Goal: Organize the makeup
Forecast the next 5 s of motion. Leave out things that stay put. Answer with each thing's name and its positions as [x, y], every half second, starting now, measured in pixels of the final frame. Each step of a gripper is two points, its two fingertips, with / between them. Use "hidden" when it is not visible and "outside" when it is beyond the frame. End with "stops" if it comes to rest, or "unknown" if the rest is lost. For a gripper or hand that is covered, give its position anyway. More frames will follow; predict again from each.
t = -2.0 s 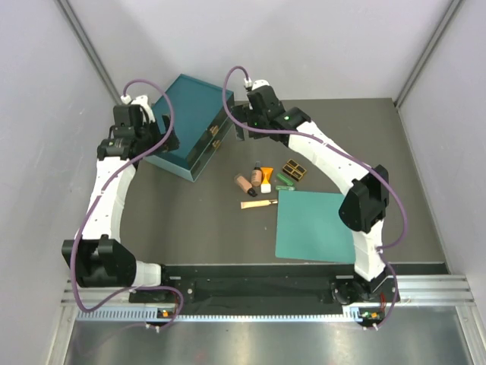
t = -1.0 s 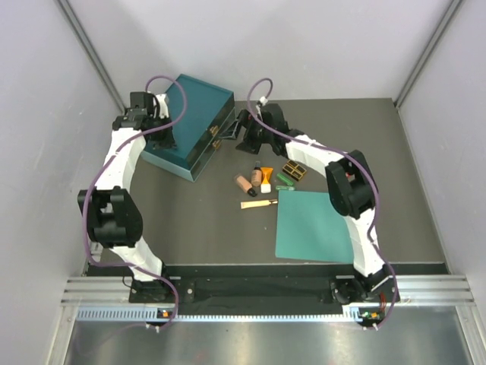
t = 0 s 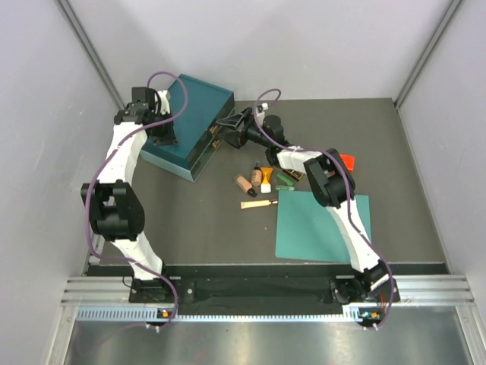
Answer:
clear upper drawer with gold knob: [199, 128] [199, 128] [199, 128] [199, 128] [199, 128] [199, 128] [207, 131] [219, 135] [224, 137] stops
robot's right gripper: [217, 122]/[219, 135] [214, 122]/[216, 132] [214, 123]/[216, 132] [214, 131]/[217, 141] [213, 131]/[216, 140] [211, 131]/[211, 133] [220, 134]/[221, 136] [233, 138]/[234, 141] [238, 141]/[239, 144] [241, 146]/[246, 154] [259, 152]/[270, 155]

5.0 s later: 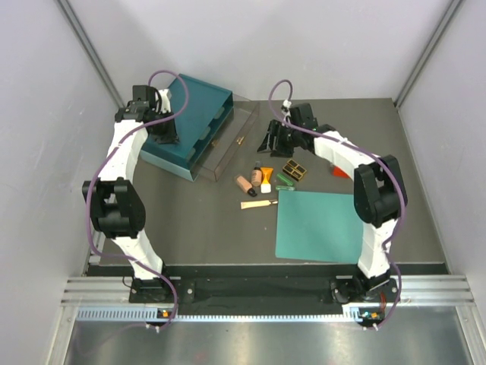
tan foundation bottle with black cap: [257, 175] [257, 175] [257, 176] [260, 176] hidden [230, 120] [216, 135] [212, 141] [201, 162] [204, 160] [211, 154]
robot's right gripper: [259, 152]/[270, 155] [252, 170]/[264, 171] [252, 179]/[263, 180] [263, 177]/[270, 177] [267, 134]/[275, 134] [230, 124]/[237, 123] [213, 148]/[220, 147] [209, 150]/[218, 149] [211, 149]/[222, 147] [240, 177]/[254, 168] [239, 187]/[252, 180]

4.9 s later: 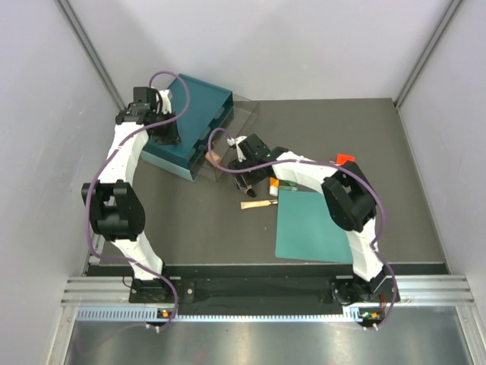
tan foundation bottle with black cap: [210, 154] [219, 148] stops
tan foundation bottle with black cap: [245, 185] [248, 184] [274, 158] [251, 153] [228, 148] [213, 146] [210, 155] [207, 163] [206, 167] stops
orange tube with white cap: [274, 180] [274, 180] [274, 180] [274, 180] [274, 180] [274, 180] [274, 180] [274, 180] [274, 178] [272, 174] [258, 139]
robot's right gripper: [239, 187]/[253, 179] [246, 184]/[249, 182] [271, 152]/[277, 151] [234, 112]/[240, 111] [212, 140]/[218, 140] [210, 143]/[218, 142] [228, 132]/[241, 131] [266, 179]/[277, 178] [272, 184]/[282, 183] [275, 182]/[276, 182] [258, 135]/[258, 135]

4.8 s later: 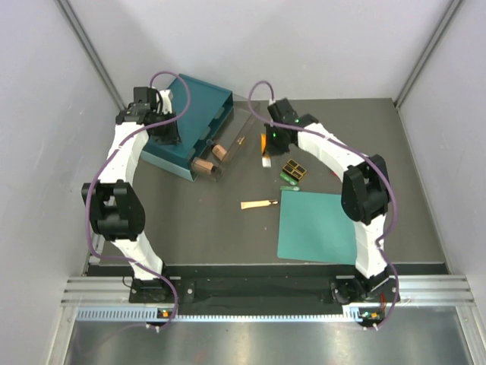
orange tube with white cap: [266, 151] [242, 114] [232, 128] [225, 137] [225, 136] [225, 136] [225, 136] [225, 136] [225, 136] hidden [224, 137]
slim beige tube: [258, 204] [258, 204] [258, 204] [258, 204] [258, 204] [258, 204] [258, 203] [258, 200] [235, 180] [215, 144] [219, 124]
robot's right gripper: [267, 155]/[267, 155] [241, 120]/[242, 120] [223, 130]/[227, 132] [229, 126]/[239, 128] [268, 171]/[278, 168] [267, 203]/[280, 191] [259, 209]/[270, 197] [263, 200]/[264, 200] [236, 182]/[236, 181] [213, 154]/[214, 154] [217, 127]/[218, 127]

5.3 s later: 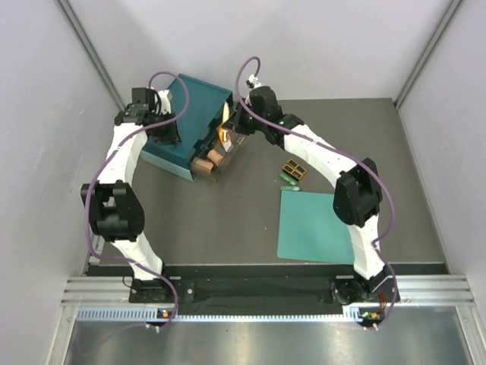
clear upper drawer with gold knob: [225, 138] [225, 138] [225, 138] [225, 138] [223, 137] [213, 132] [202, 128] stops
tan foundation bottle with black cap: [213, 156] [213, 156] [213, 156] [213, 156] [211, 155] [200, 150] [192, 146] hidden hidden hidden hidden
tan foundation bottle with black cap: [206, 167] [206, 167] [206, 167] [206, 167] [204, 166] [195, 160] [191, 151] stops
orange tube with white cap: [224, 138] [226, 137] [227, 136] [227, 136] [225, 135] [215, 131] [206, 128] hidden hidden hidden hidden
slim beige tube: [226, 121] [213, 135] [211, 136] [211, 135] [209, 134] [201, 132] hidden hidden hidden hidden hidden
robot's right gripper: [225, 127]/[225, 127] [218, 131]/[226, 134] [239, 124]/[247, 128] [253, 140]/[253, 140] [243, 142]/[243, 142] [227, 140]/[227, 140] [214, 138]/[215, 138] [212, 149]/[213, 151] [219, 153]/[223, 160] [217, 144]/[220, 152] [216, 139]/[219, 147]

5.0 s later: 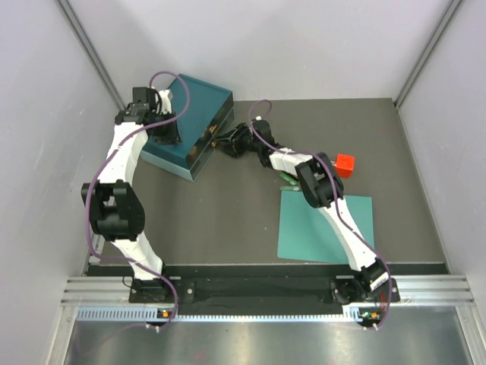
clear lower drawer with gold knob: [200, 139] [200, 139] [204, 141] [213, 144] [222, 148] [229, 151] stops
black and gold makeup case: [295, 170] [295, 170] [295, 170] [295, 170] [295, 170] [295, 170] [295, 170] [295, 169] [297, 166] [294, 162] [277, 131]
robot's right gripper: [216, 139]/[219, 147] [217, 142]/[218, 145] [222, 143]/[223, 145] [235, 147]/[236, 149] [244, 151]/[246, 152] [251, 147]/[257, 151] [283, 157]/[295, 157] [297, 176]/[314, 173] [292, 169]/[308, 166] [292, 165]/[300, 164] [274, 135]/[284, 135]

